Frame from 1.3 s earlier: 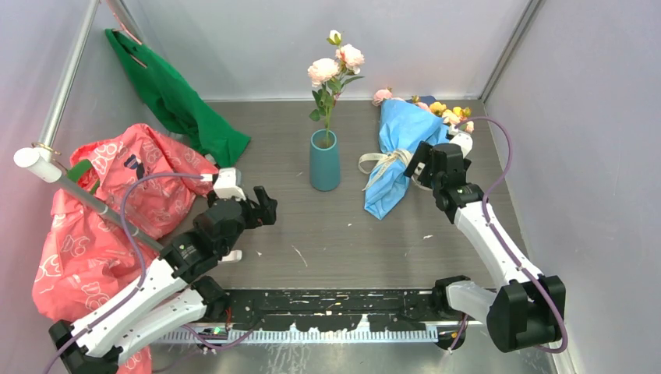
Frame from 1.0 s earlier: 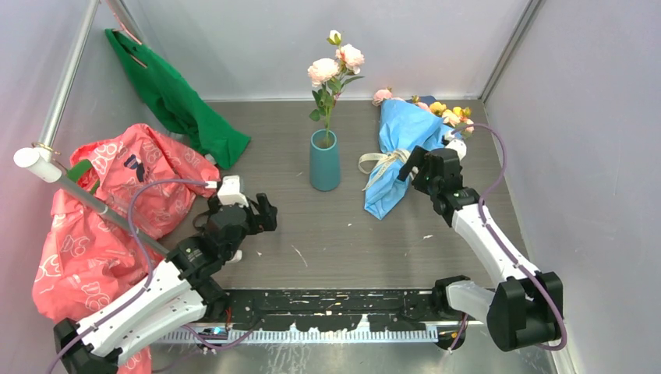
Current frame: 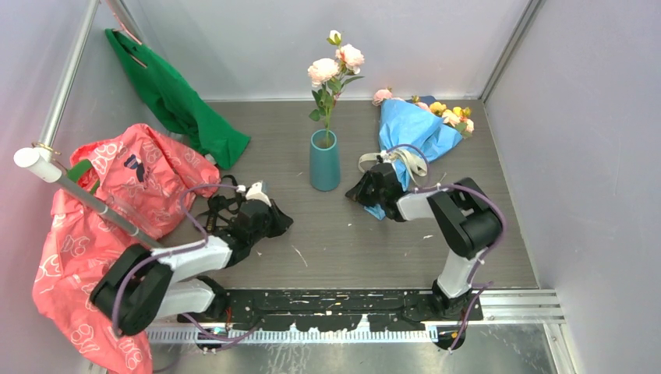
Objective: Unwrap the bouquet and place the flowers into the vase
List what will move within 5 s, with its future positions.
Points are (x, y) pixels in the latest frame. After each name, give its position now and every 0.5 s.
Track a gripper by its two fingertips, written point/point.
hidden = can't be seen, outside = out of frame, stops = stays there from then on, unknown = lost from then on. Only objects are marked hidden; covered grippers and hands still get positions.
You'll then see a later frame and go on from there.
teal vase: (324, 160) (318, 155) (311, 149) (305, 144) (303, 142) (300, 140) (296, 136) (290, 128) (287, 123) stops
pale pink flower stem: (333, 81) (319, 74) (306, 68) (294, 63) (288, 62) (281, 61) (275, 56) (262, 52) (250, 52) stops
robot's left gripper: (290, 219)/(290, 218) (298, 211)/(299, 211) (297, 209)/(298, 209) (292, 210)/(292, 209) (289, 212)/(290, 211) (287, 205)/(287, 204) (282, 207)/(282, 207) (281, 211)/(282, 210) (282, 215)/(282, 214) (292, 206)/(292, 206) (327, 177)/(343, 179)
robot's right gripper: (347, 195)/(347, 195) (337, 188)/(337, 188) (330, 179)/(330, 179) (321, 167)/(321, 167) (320, 165)/(320, 165) (313, 173)/(313, 173) (309, 168)/(309, 168) (305, 156)/(305, 156) (303, 149)/(303, 149) (326, 153)/(329, 155) (353, 126)/(376, 135)

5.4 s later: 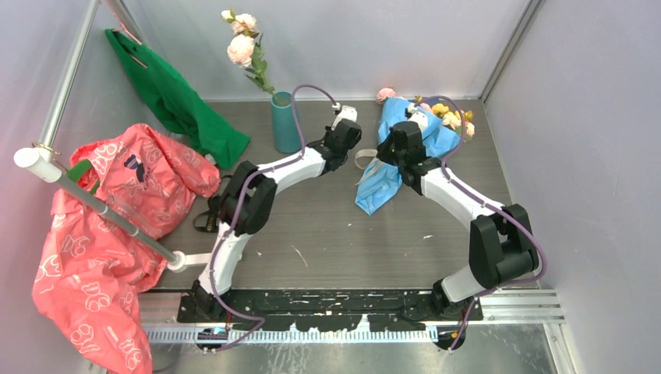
teal vase: (286, 123) (286, 123) (286, 123) (285, 123) (282, 124) (275, 125) stops
bouquet in blue paper: (406, 145) (406, 145) (406, 145) (406, 145) (406, 145) (406, 145) (406, 145) (406, 145) (395, 146) (367, 155) (345, 172)
cream ribbon: (388, 161) (388, 161) (388, 161) (388, 161) (388, 161) (388, 161) (388, 161) (388, 161) (387, 165) (372, 180) (355, 195)
robot's left gripper: (334, 145)/(334, 145) (325, 141)/(326, 141) (310, 134)/(311, 135) (301, 133)/(301, 134) (299, 135)/(299, 135) (292, 138)/(292, 138) (297, 137)/(309, 146) (333, 162)/(353, 171) (367, 176)/(383, 184) (368, 224)/(383, 235) (345, 232)/(365, 246)
robot's right gripper: (380, 148)/(380, 148) (379, 152)/(379, 152) (375, 154)/(375, 154) (373, 154)/(373, 154) (373, 155)/(373, 155) (374, 159)/(374, 159) (365, 153)/(388, 162) (391, 147)/(416, 158) (401, 154)/(404, 155) (374, 166)/(375, 166) (347, 177)/(366, 182)

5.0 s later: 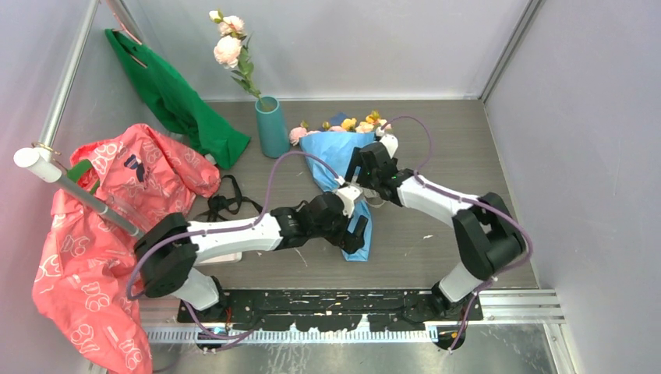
cream ribbon: (353, 196) (351, 197) (349, 197) (349, 196) (356, 194) (371, 191) (383, 188) stops
robot's left gripper: (342, 227)/(363, 243) (325, 172)/(352, 172) (340, 175)/(363, 166) (338, 173)/(362, 164) (341, 172)/(364, 165) (342, 171)/(364, 166) (355, 166)/(382, 175) (332, 205)/(355, 218) (322, 213)/(343, 225) (339, 217)/(351, 225) (338, 202)/(346, 206)
robot's right gripper: (348, 174)/(372, 180) (371, 170)/(394, 178) (381, 191)/(400, 201) (382, 200)/(384, 201) (425, 151)/(425, 151) (513, 112)/(513, 112) (457, 121)/(477, 144) (391, 141)/(405, 150) (357, 146)/(357, 146) (353, 159)/(353, 159) (354, 158)/(354, 158)

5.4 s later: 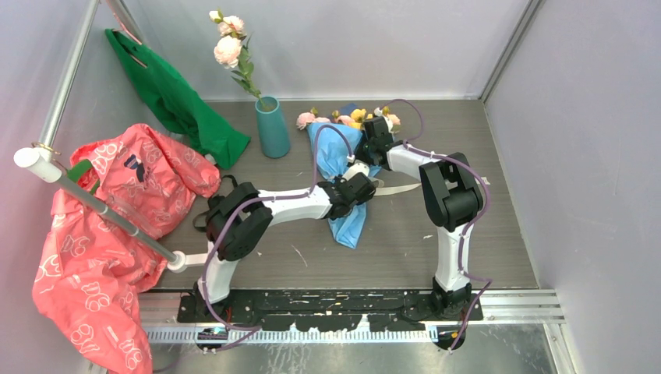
cream ribbon: (380, 188) (380, 188) (380, 188) (380, 188) (380, 188) (380, 188) (380, 188) (380, 188) (379, 187) (369, 186) (356, 185)
robot's left gripper: (334, 199)/(339, 201) (336, 199)/(337, 200) (331, 181)/(347, 186) (325, 169)/(338, 172) (329, 185)/(341, 188) (335, 190)/(346, 194) (341, 193)/(352, 197) (348, 199)/(354, 201) (346, 198)/(346, 198) (292, 172)/(292, 173) (243, 183)/(280, 184)
robot's right gripper: (354, 158)/(354, 158) (354, 158)/(354, 158) (354, 159)/(354, 159) (354, 159)/(354, 159) (354, 159)/(354, 159) (354, 159)/(354, 159) (353, 160)/(353, 160) (353, 160)/(353, 160) (352, 158)/(352, 158) (351, 157)/(351, 157) (340, 155)/(354, 160)

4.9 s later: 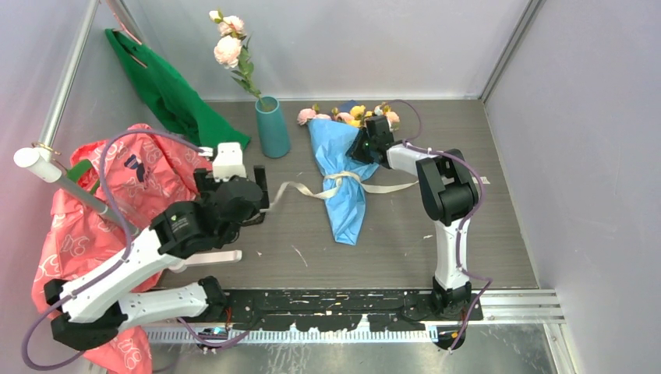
bouquet in blue paper: (346, 160) (348, 164) (349, 166) (350, 166) (354, 165) (363, 164) (372, 162) stops
cream ribbon: (355, 185) (356, 186) (358, 187) (359, 188) (360, 184) (365, 184) (370, 185) stops
robot's left gripper: (226, 184)/(263, 183) (296, 192)/(328, 198) (298, 162)/(327, 161) (324, 158)/(351, 158) (326, 165)/(352, 165) (335, 160)/(361, 160) (341, 160)/(366, 160) (332, 166)/(358, 167) (346, 144)/(373, 146) (352, 158)/(378, 161) (352, 160)/(377, 163)
robot's right gripper: (346, 155)/(352, 158) (342, 171)/(355, 171) (354, 171)/(367, 171) (364, 187)/(367, 187) (369, 171)/(370, 171) (378, 165)/(378, 165) (382, 155)/(395, 156) (378, 174)/(400, 176) (401, 172)/(421, 180) (400, 180)/(413, 186) (401, 183)/(417, 191)

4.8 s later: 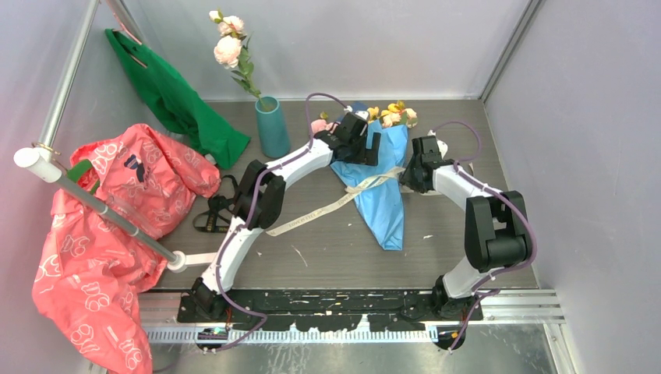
cream ribbon: (373, 185) (375, 184) (379, 182) (410, 145) (436, 152) (450, 195) (436, 199) stops
robot's left gripper: (352, 159)/(377, 162) (352, 160)/(377, 163) (354, 159)/(379, 162) (362, 154)/(386, 157) (362, 154)/(386, 158) (353, 162)/(377, 167) (357, 144)/(382, 150) (357, 149)/(382, 155) (362, 148)/(386, 153) stops
robot's right gripper: (404, 183)/(412, 187) (406, 186)/(412, 188) (411, 179)/(411, 179) (437, 104)/(437, 104) (527, 15)/(527, 15) (472, 102)/(485, 109) (425, 151)/(453, 164) (414, 183)/(440, 194) (420, 183)/(448, 189) (417, 192)/(445, 198) (421, 198)/(439, 202)

